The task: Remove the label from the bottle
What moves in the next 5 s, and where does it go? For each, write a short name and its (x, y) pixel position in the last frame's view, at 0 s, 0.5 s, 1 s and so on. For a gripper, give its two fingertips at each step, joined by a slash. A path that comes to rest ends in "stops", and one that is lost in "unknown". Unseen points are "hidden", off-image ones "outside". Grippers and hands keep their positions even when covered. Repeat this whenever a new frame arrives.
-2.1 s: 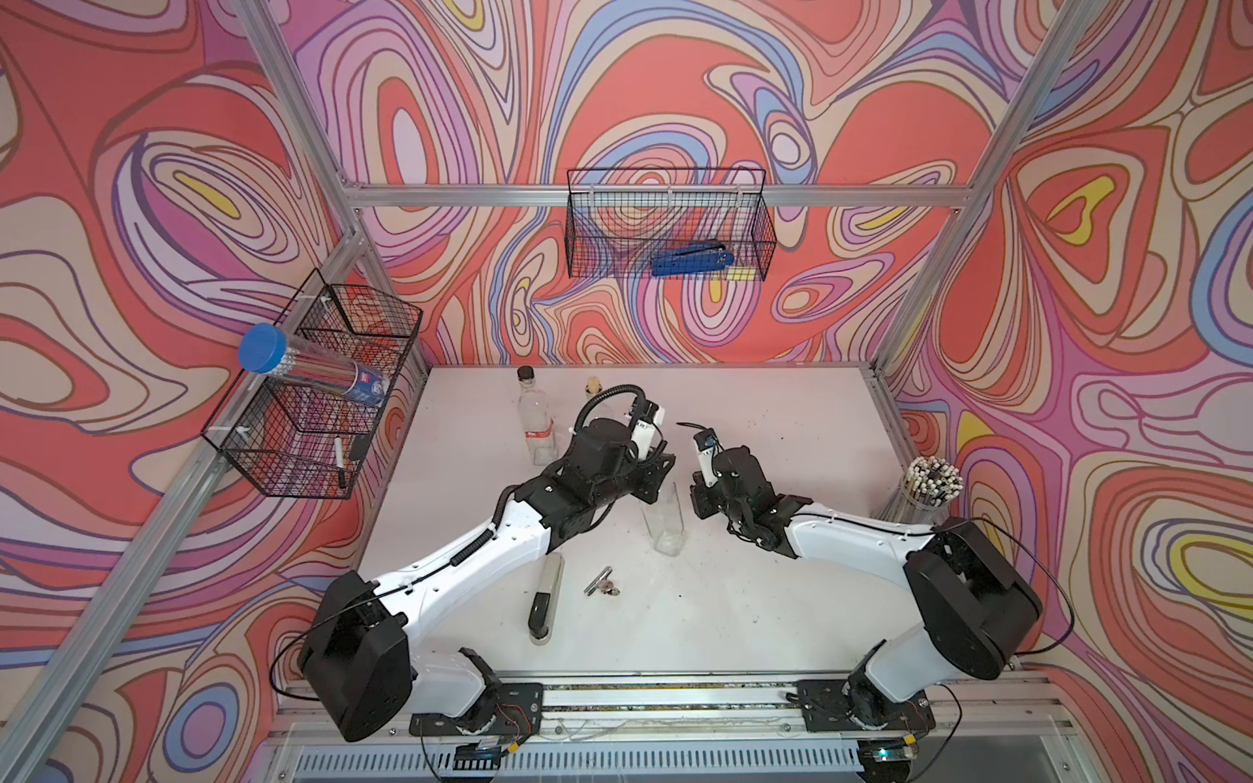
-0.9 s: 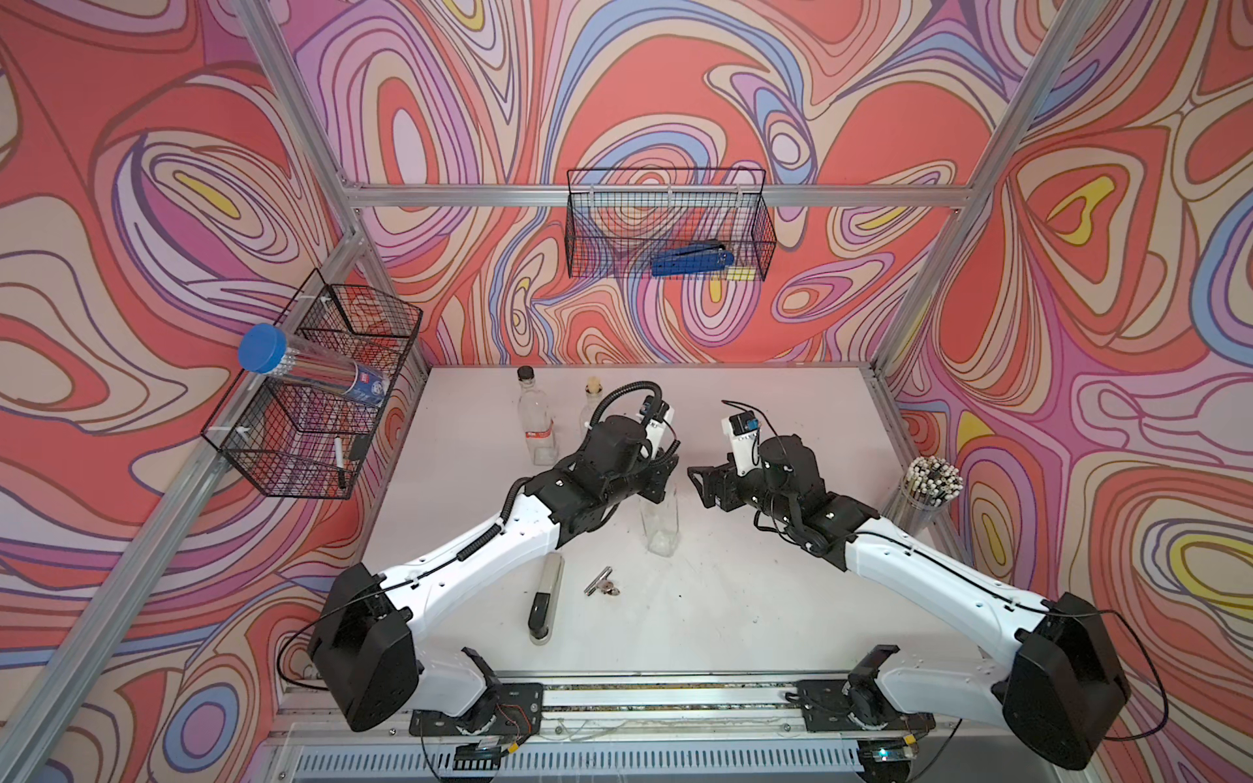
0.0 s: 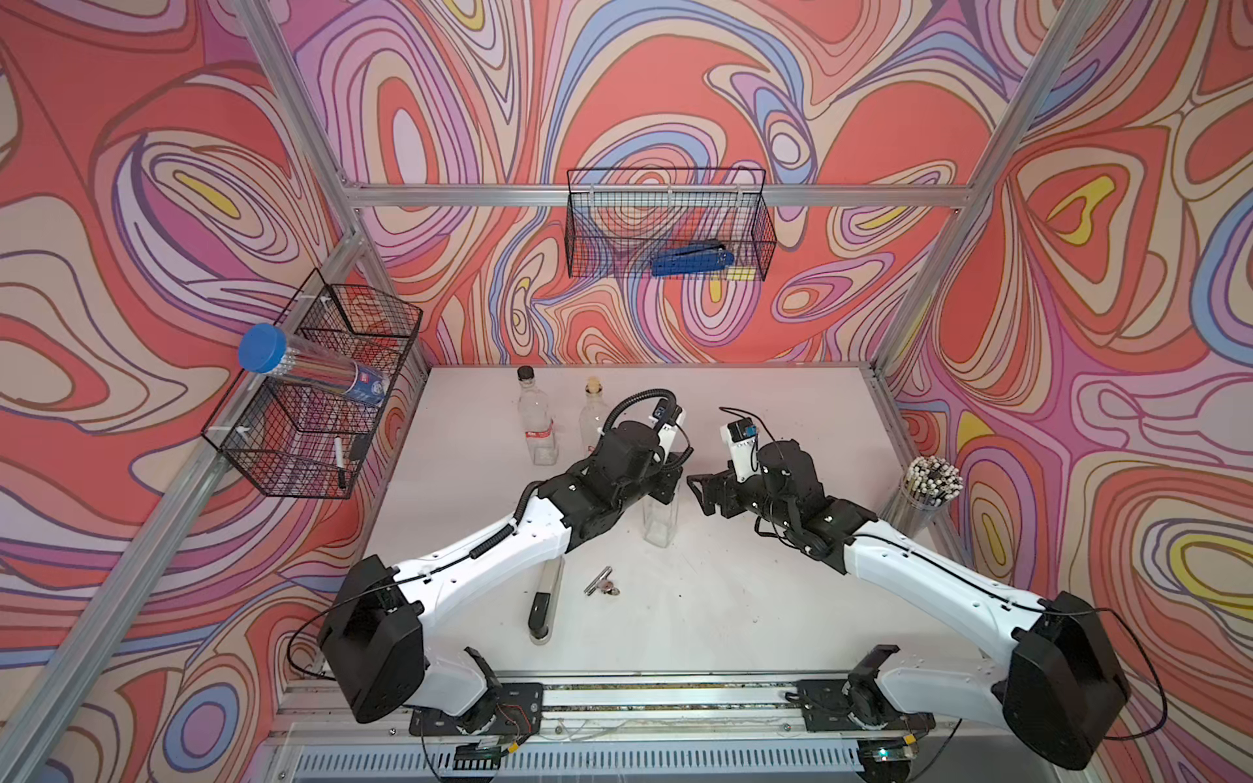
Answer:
clear corked glass bottle: (664, 503) (664, 503) (664, 503) (664, 503) (664, 503) (664, 502) (664, 499) (687, 442) (721, 407) stops
robot's left gripper: (672, 449)/(684, 456) (669, 446)/(691, 458) (664, 441)/(696, 458) (640, 415)/(687, 430) (578, 421)/(626, 426) (576, 432)/(623, 436) stops
robot's right gripper: (689, 480)/(728, 465) (688, 480)/(727, 465) (688, 483)/(726, 468) (690, 476)/(729, 459) (651, 470)/(687, 444) (646, 469)/(671, 450) (651, 455)/(663, 446) (679, 374)/(694, 369) (715, 358)/(729, 356) stops

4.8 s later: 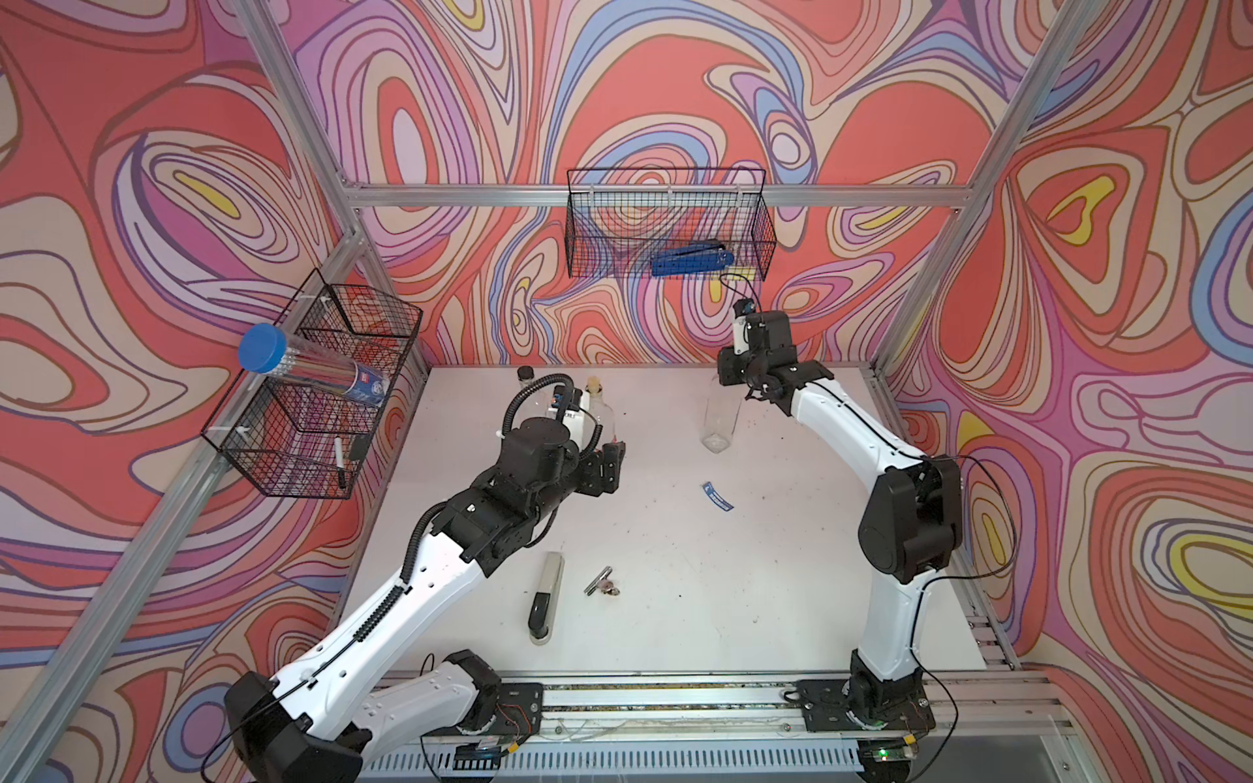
robot's left gripper: (578, 438)/(623, 446) (579, 438)/(624, 446) (579, 438)/(624, 446) (579, 438)/(623, 447) (579, 438)/(624, 446) (579, 438)/(624, 446) (579, 438)/(624, 446) (578, 440)/(623, 448) (589, 428)/(634, 436) (577, 401)/(624, 407) (580, 386)/(624, 391)
robot's right gripper: (720, 357)/(734, 355) (720, 357)/(734, 356) (716, 367)/(738, 365) (712, 371)/(741, 368) (706, 368)/(746, 363) (705, 366)/(750, 361) (709, 357)/(755, 352) (721, 352)/(769, 346) (713, 398)/(759, 390) (711, 423)/(754, 414) (703, 428)/(745, 418)

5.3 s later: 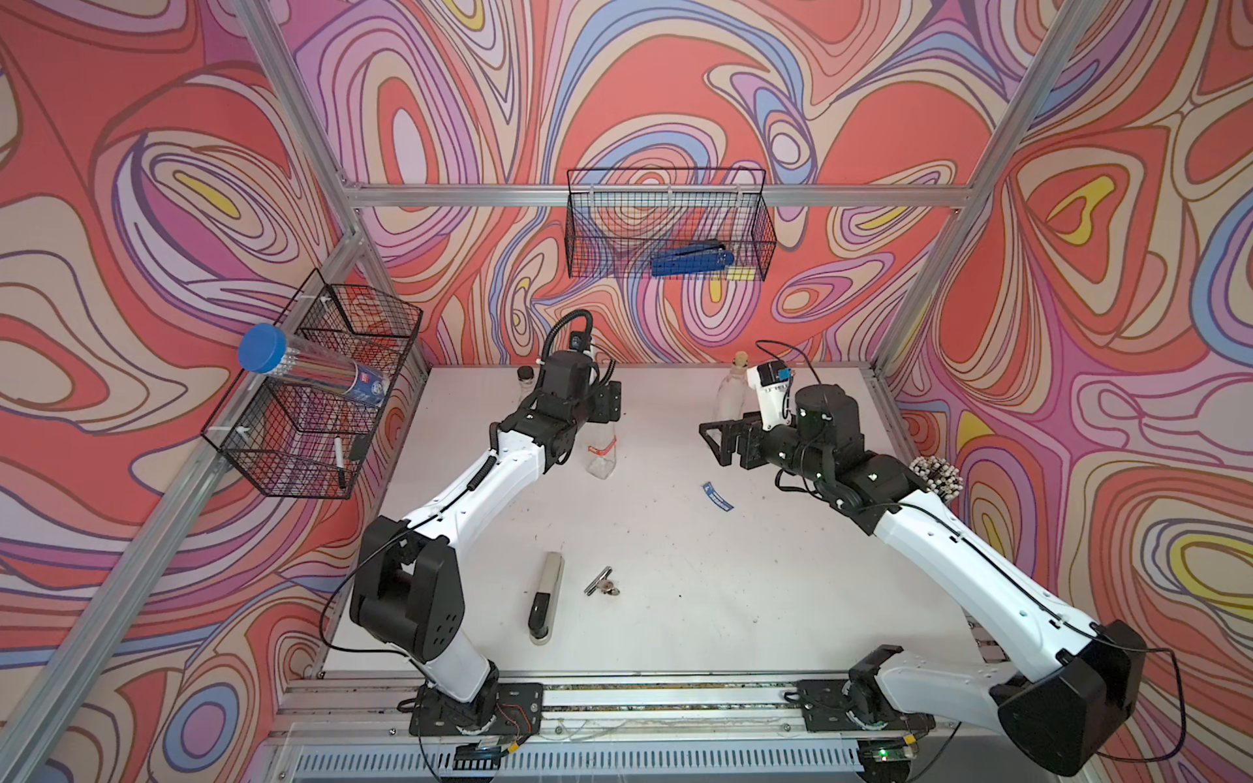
corked glass bottle with red label: (599, 433) (599, 433) (600, 433) (601, 433) (607, 439) (618, 456) stops
red label: (603, 448) (603, 448) (604, 448) (606, 448) (612, 455) (623, 469) (631, 472) (635, 476) (635, 482) stops
robot's left gripper: (575, 384)/(617, 388) (583, 380)/(618, 383) (594, 381)/(610, 383) (596, 381)/(609, 382) (599, 387)/(611, 387) (605, 401)/(617, 402) (605, 392)/(618, 392) (607, 392)/(620, 391) (611, 395)/(623, 394) (612, 398)/(623, 398) (619, 384)/(634, 390)
robot's right gripper: (701, 428)/(742, 418) (697, 432)/(738, 422) (694, 433)/(736, 423) (690, 435)/(731, 426) (687, 437)/(727, 428) (658, 467)/(697, 448) (634, 521)/(670, 489) (631, 509)/(668, 475) (632, 504)/(653, 482) (628, 514)/(647, 491) (625, 527)/(636, 502)

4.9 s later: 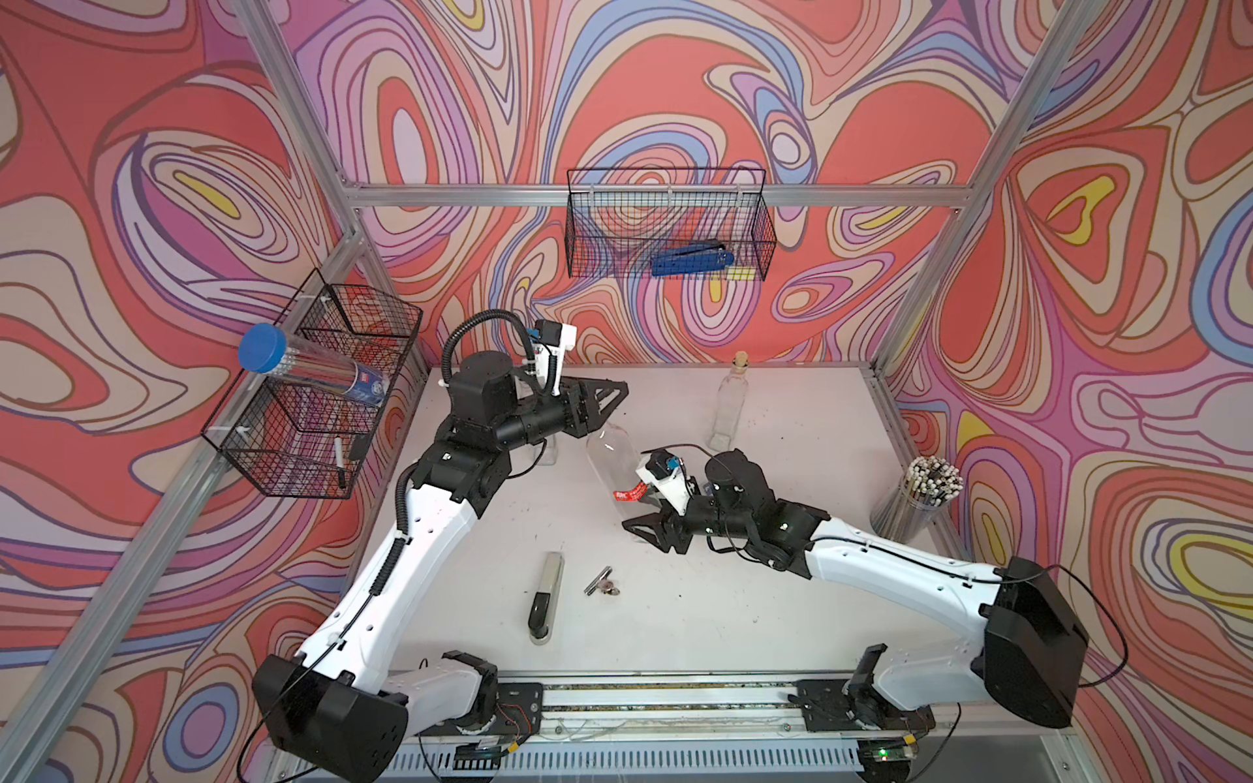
corked glass bottle with red label: (619, 466) (630, 458) (632, 458) (628, 459) (625, 464) (625, 480) (634, 503) (625, 511) (621, 517) (620, 527) (623, 527)
red label: (630, 493) (644, 484) (646, 482) (641, 484) (639, 484) (636, 484) hidden hidden hidden (634, 532) hidden
robot's left gripper: (614, 386)/(628, 389) (624, 388)/(636, 396) (627, 378)/(637, 388) (635, 375)/(640, 380) (631, 378)/(637, 381) (613, 388)/(622, 388) (628, 425)/(641, 425) (621, 431)/(634, 432) (617, 438)/(631, 439) stops
robot's right gripper: (625, 524)/(638, 498) (636, 517)/(642, 493) (634, 520)/(638, 496) (632, 523)/(636, 501) (630, 524)/(634, 502) (634, 523)/(651, 490) (648, 506)/(678, 484) (639, 505)/(662, 490) (633, 518)/(646, 510) stops

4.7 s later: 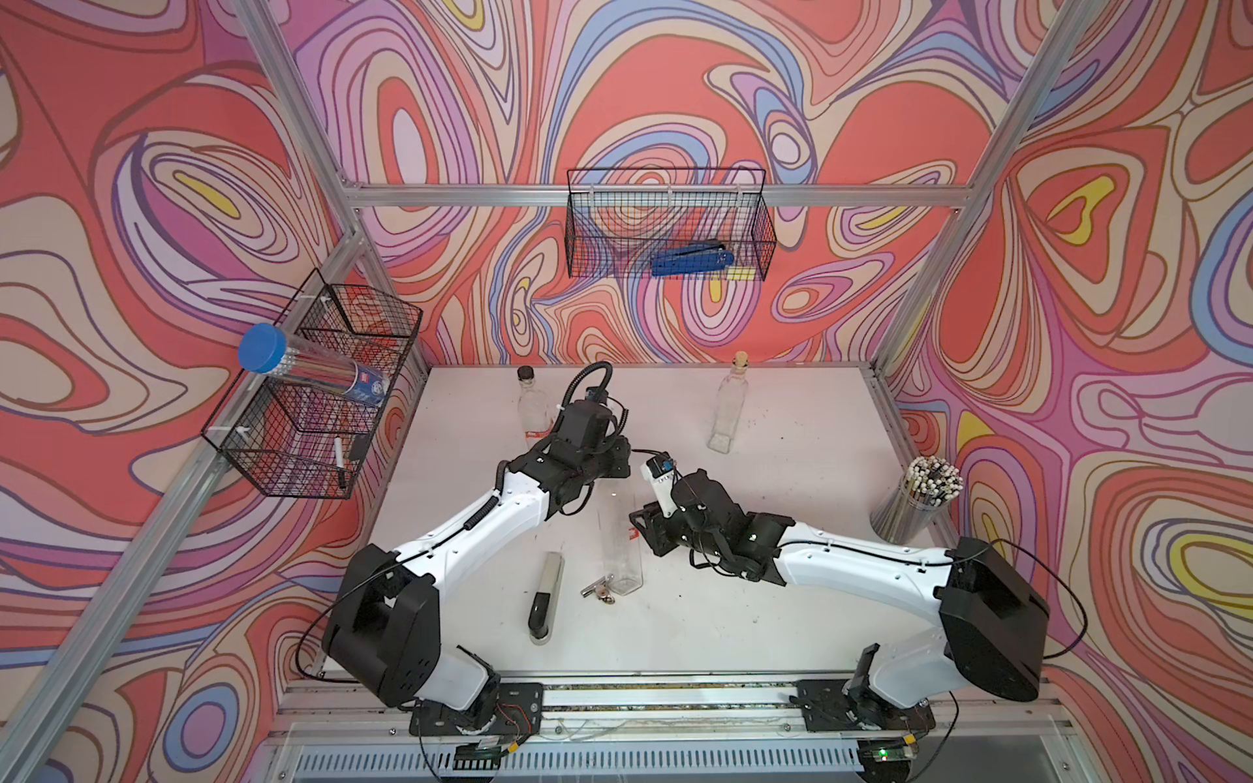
red label: (634, 532) hidden hidden (646, 515) stops

